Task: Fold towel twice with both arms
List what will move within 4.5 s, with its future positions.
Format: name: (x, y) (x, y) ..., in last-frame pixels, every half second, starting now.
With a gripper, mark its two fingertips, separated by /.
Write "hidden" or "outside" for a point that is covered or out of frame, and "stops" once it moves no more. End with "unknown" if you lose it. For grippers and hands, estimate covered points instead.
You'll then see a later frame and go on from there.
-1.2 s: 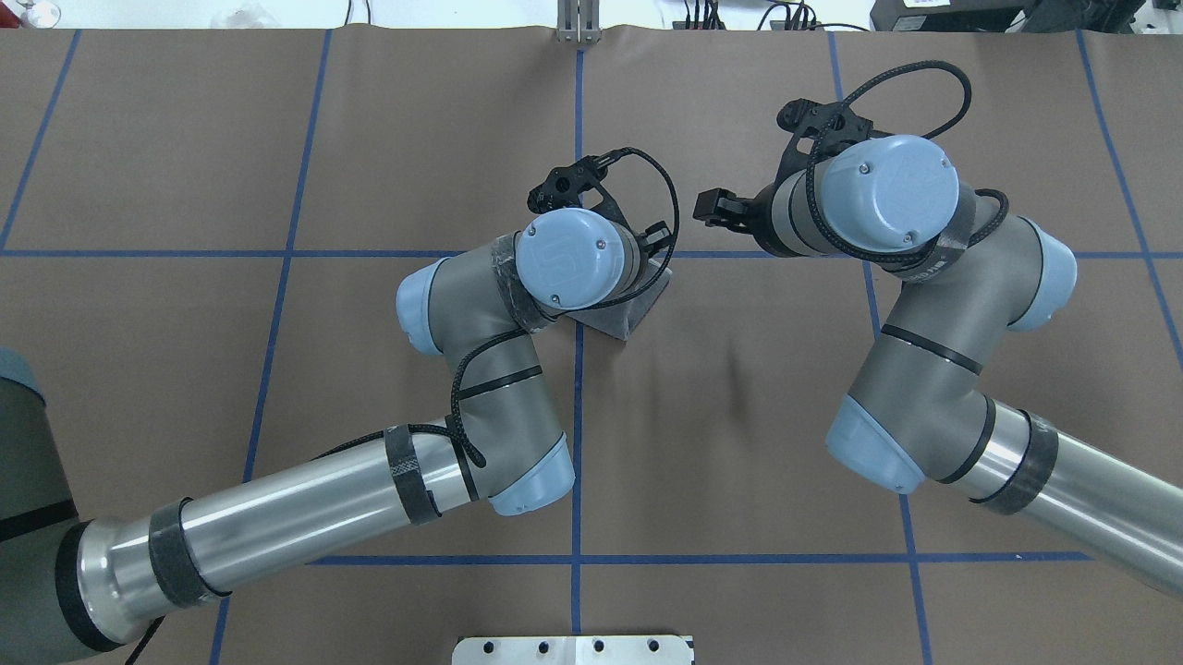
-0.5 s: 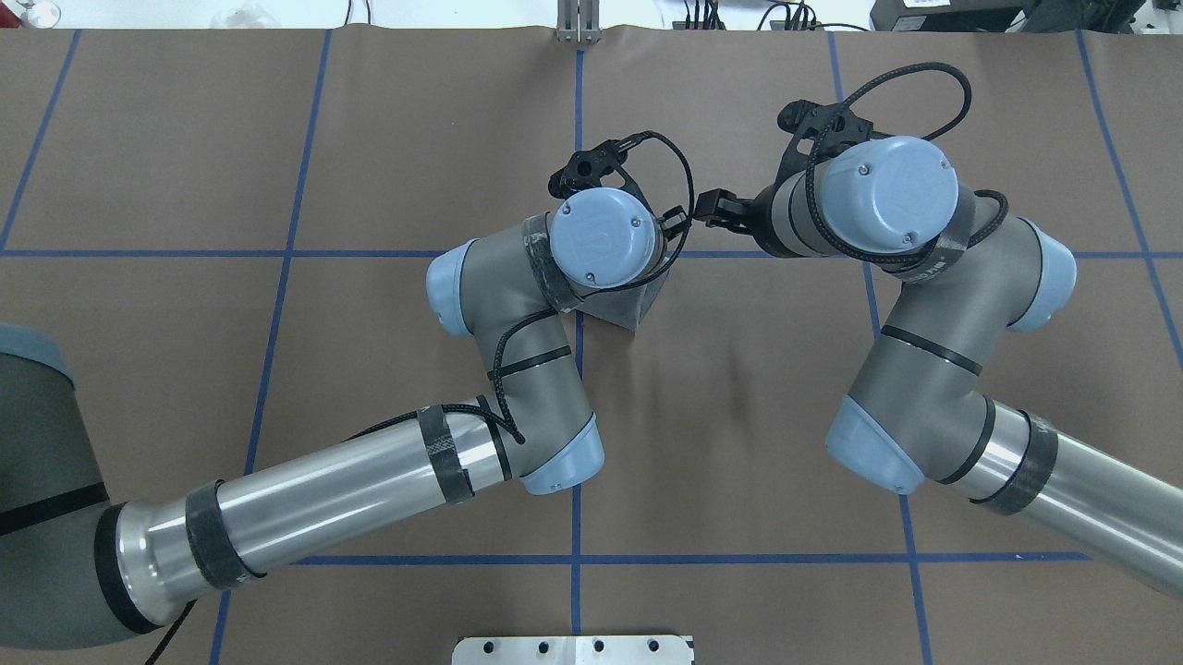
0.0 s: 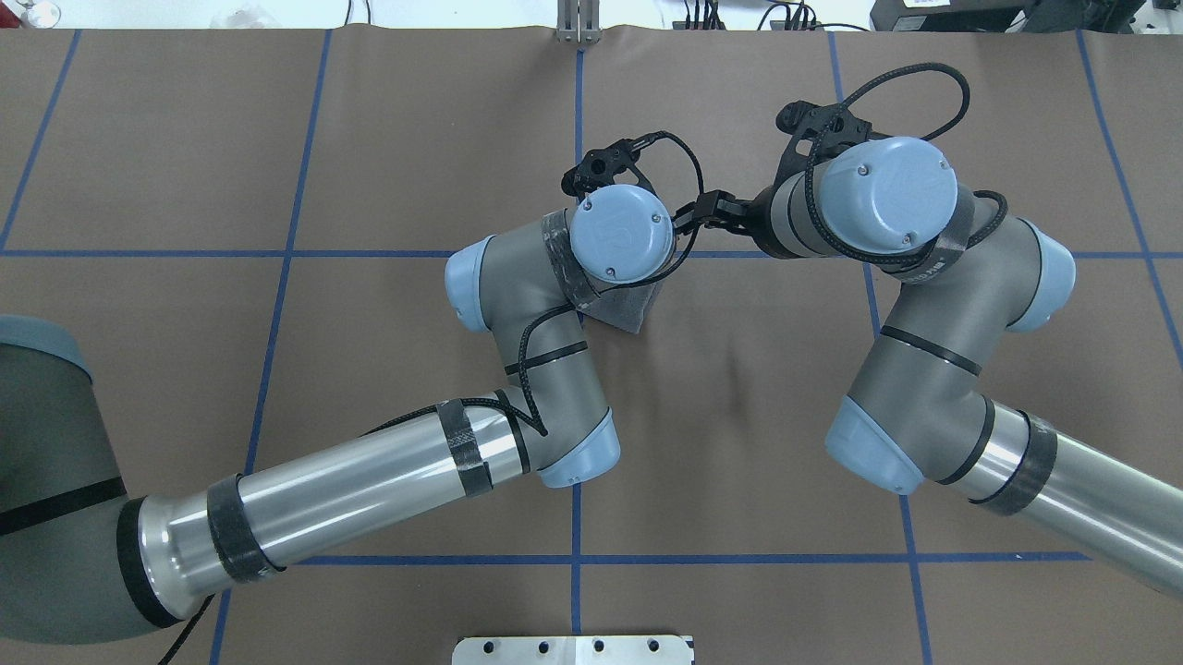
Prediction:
robot's left gripper: (637, 252)/(665, 236) (596, 241)/(662, 220) (428, 232)/(500, 234) (160, 179)/(232, 202) outside outside outside outside outside outside
robot's right gripper: (712, 220)/(781, 240) (742, 207)/(813, 222) (869, 204)/(942, 206) (1078, 230)/(1154, 217) outside outside outside outside outside outside

